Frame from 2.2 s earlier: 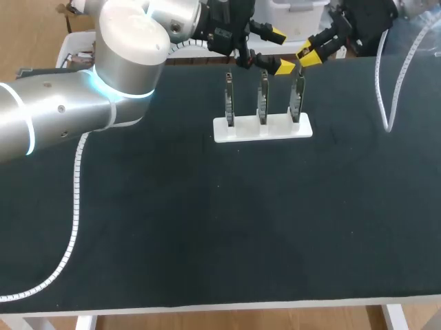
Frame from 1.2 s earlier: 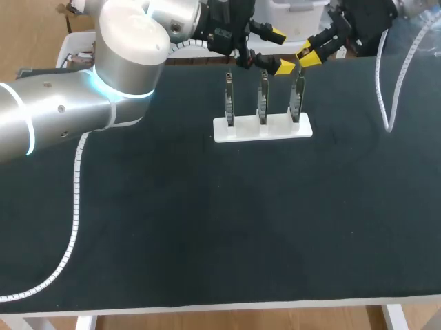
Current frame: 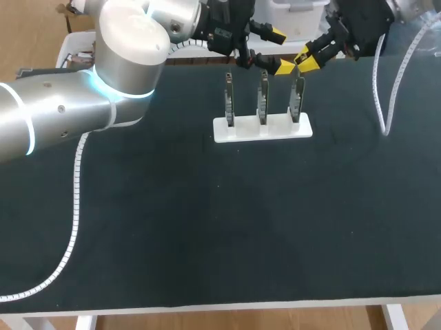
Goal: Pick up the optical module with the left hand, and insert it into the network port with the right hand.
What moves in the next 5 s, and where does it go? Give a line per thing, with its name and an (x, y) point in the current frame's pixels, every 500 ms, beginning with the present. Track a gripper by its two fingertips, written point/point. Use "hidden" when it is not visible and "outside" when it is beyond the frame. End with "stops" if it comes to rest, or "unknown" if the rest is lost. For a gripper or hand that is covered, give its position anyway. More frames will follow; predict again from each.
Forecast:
robot's right gripper: (298, 67)/(296, 63) (298, 71)/(296, 67) (298, 74)/(295, 69) (302, 84)/(289, 62) (303, 85)/(289, 61) (312, 78)/(296, 54) (311, 78)/(295, 54) (311, 75)/(295, 50) (308, 71)/(297, 54) (303, 62)/(303, 62) (303, 62)/(303, 62)

